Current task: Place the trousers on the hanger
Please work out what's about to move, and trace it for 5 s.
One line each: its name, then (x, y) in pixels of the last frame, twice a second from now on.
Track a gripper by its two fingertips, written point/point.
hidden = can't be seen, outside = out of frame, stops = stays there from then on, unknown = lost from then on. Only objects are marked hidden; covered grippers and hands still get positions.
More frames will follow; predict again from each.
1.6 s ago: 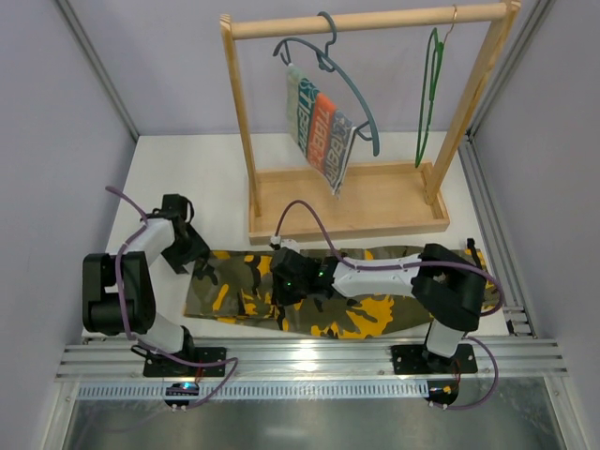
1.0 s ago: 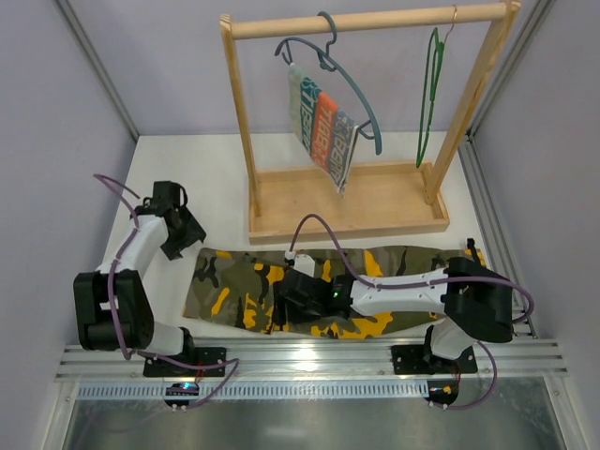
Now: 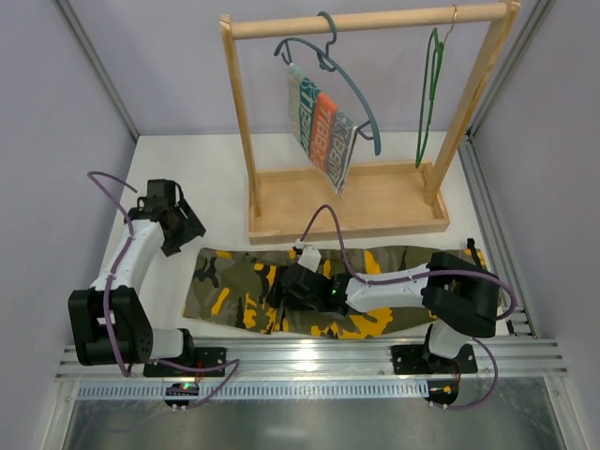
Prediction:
camouflage trousers: (332, 291) (335, 290) (337, 289) (354, 290) (361, 290) (353, 290) (329, 287) (312, 287) stops
robot's left gripper: (181, 249)/(201, 235) (187, 251)/(205, 237) (190, 248)/(211, 234) (219, 261)/(242, 250) (239, 275)/(260, 263) (253, 284)/(268, 274) (241, 267)/(241, 267) (191, 277)/(207, 266) (187, 242)/(207, 229) (198, 241)/(218, 228) (201, 244)/(221, 231)
robot's right gripper: (268, 299)/(290, 300) (265, 298)/(277, 299) (302, 279)/(303, 279) (381, 286)/(381, 286) (408, 284)/(408, 284) (410, 283)/(410, 283) (373, 277)/(374, 277) (337, 285)/(358, 288) (340, 274)/(363, 279) (340, 273)/(360, 273) (343, 267)/(358, 265)

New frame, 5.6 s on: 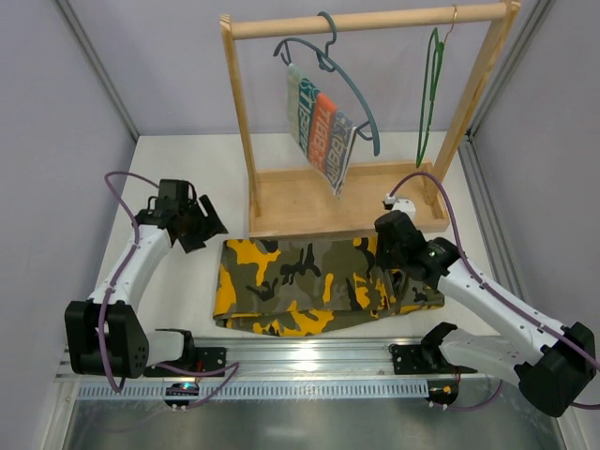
camouflage trousers: (321, 284) (334, 285) (330, 284) (323, 283) (313, 283) (306, 283) (316, 282) (319, 282) (306, 282) (297, 283) (305, 284)
robot's left gripper: (207, 244)/(227, 231) (221, 262)/(242, 251) (233, 273)/(252, 262) (248, 275)/(248, 275) (210, 270)/(210, 270) (188, 261)/(209, 247) (194, 258)/(215, 244) (221, 276)/(238, 264) (212, 268)/(212, 268) (184, 263)/(203, 250) (190, 269)/(210, 255)
robot's right gripper: (380, 256)/(381, 256) (417, 257)/(418, 257) (426, 256)/(427, 256) (416, 261)/(418, 261) (388, 263)/(389, 263) (385, 252)/(386, 252) (407, 252)/(408, 252) (411, 251)/(412, 251) (390, 261)/(391, 261) (379, 253)/(380, 253) (406, 267)/(424, 271)

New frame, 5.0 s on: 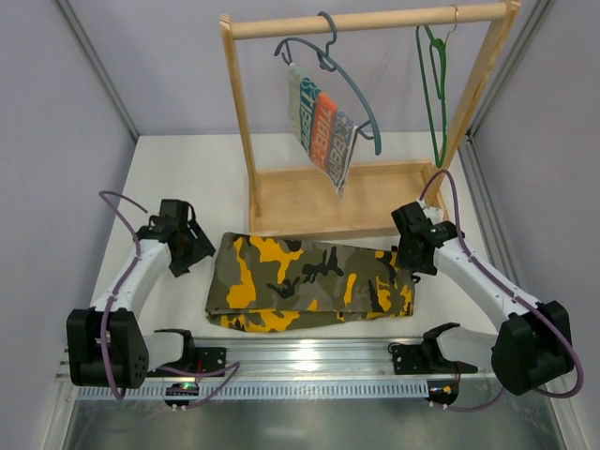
robot's left gripper: (190, 269)/(210, 255) (210, 253)/(229, 241) (217, 275)/(234, 261) (214, 286)/(231, 270) (201, 272)/(218, 255) (227, 310)/(227, 310) (207, 297)/(207, 297) (202, 279)/(202, 279) (230, 254)/(230, 254) (213, 242)/(221, 233) (223, 214)/(243, 197)
robot's right gripper: (406, 267)/(424, 271) (379, 251)/(396, 256) (385, 277)/(400, 283) (348, 299)/(356, 301) (363, 278)/(373, 281) (366, 285)/(376, 288) (372, 275)/(382, 279) (375, 268)/(385, 272) (382, 257)/(394, 261) (389, 239)/(404, 244) (429, 160)/(467, 171)

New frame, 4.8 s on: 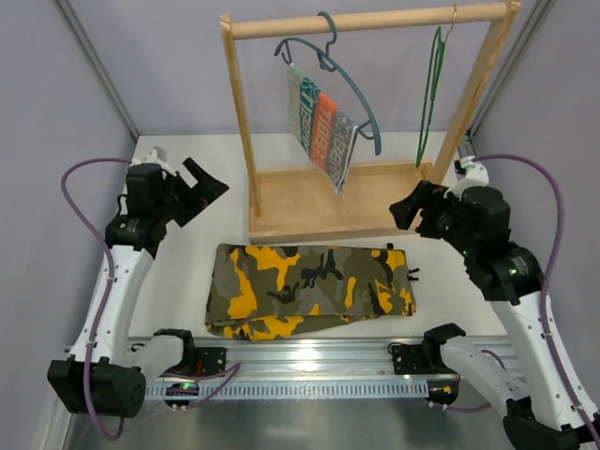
green hanger: (432, 86) (427, 84) (428, 86) (429, 87) (428, 87) (436, 86) (432, 86) (441, 83) (451, 77) (460, 88) (447, 155)
robot's left gripper: (204, 207)/(227, 187) (232, 221)/(250, 207) (234, 231)/(252, 219) (229, 236)/(249, 227) (223, 243)/(245, 235) (226, 246)/(248, 238) (226, 246)/(248, 238) (226, 245)/(247, 238) (226, 245)/(247, 238) (225, 245)/(247, 238) (219, 247)/(242, 239)
robot's right gripper: (393, 207)/(421, 212) (438, 127)/(477, 143) (410, 89)/(445, 105) (429, 103)/(453, 111) (429, 105)/(444, 108) (420, 105)/(427, 106) (432, 95)/(439, 96) (442, 91)/(443, 91) (449, 83)/(450, 83) (461, 83)/(462, 83) (462, 145)/(463, 145)

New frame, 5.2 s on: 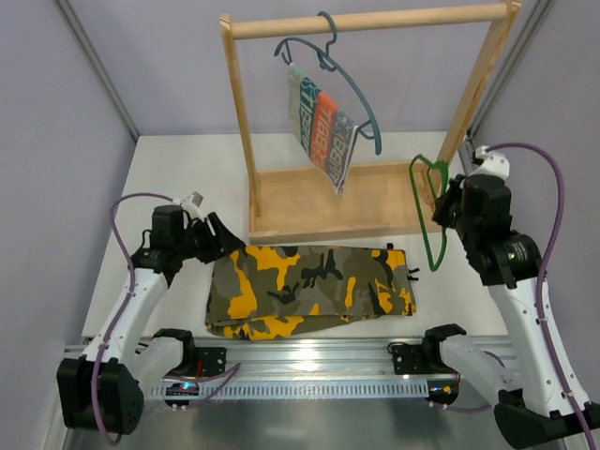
green hanger: (432, 204) (396, 248) (383, 252) (368, 253) (328, 274) (324, 288) (330, 299) (329, 302) (328, 301) (326, 298) (326, 295)
robot's left gripper: (233, 250)/(244, 244) (230, 269)/(230, 269) (219, 243)/(220, 242) (226, 251)/(237, 242) (234, 241)/(246, 231) (242, 250)/(252, 239) (223, 251)/(240, 236) (215, 280)/(233, 266) (222, 275)/(228, 271) (225, 271)/(226, 270) (228, 268)/(229, 266)
robot's right gripper: (439, 201)/(440, 201) (406, 251)/(406, 251) (393, 258)/(393, 258) (378, 252)/(379, 252) (330, 284)/(331, 284) (330, 303)/(331, 303) (339, 322)/(340, 322) (338, 325)/(339, 325) (340, 328)/(340, 328) (330, 322)/(331, 322) (333, 320)/(334, 321)

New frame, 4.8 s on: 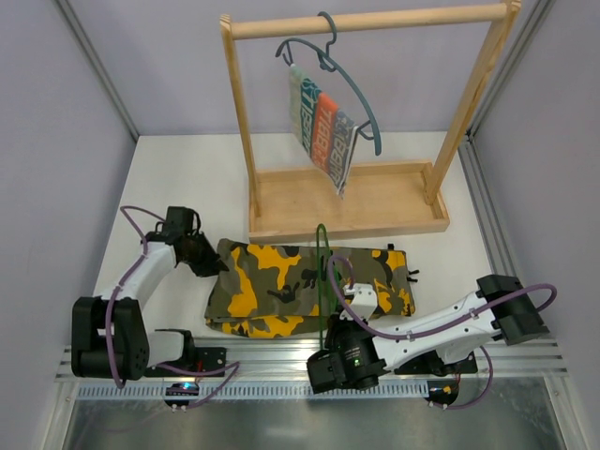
camouflage trousers: (305, 289) (305, 285) (302, 290) (302, 291) (313, 290) (323, 292) (328, 292) (324, 292) stops
green hanger: (327, 294) (324, 298) (321, 303) (320, 307) stops
robot's left gripper: (226, 270)/(227, 269) (232, 258)/(234, 257) (223, 271)/(225, 270) (231, 265)/(232, 264) (265, 265)/(267, 264) (298, 292)/(299, 291) (309, 298)/(320, 293) (299, 266)/(301, 265) (320, 291)/(320, 291) (284, 260)/(293, 258) (249, 304)/(267, 304)
robot's right gripper: (332, 319)/(333, 319) (327, 324)/(327, 324) (325, 331)/(326, 331) (324, 332)/(324, 332) (320, 329)/(320, 329) (322, 329)/(322, 329) (324, 329)/(324, 329) (323, 329)/(324, 329) (323, 328)/(323, 329) stops

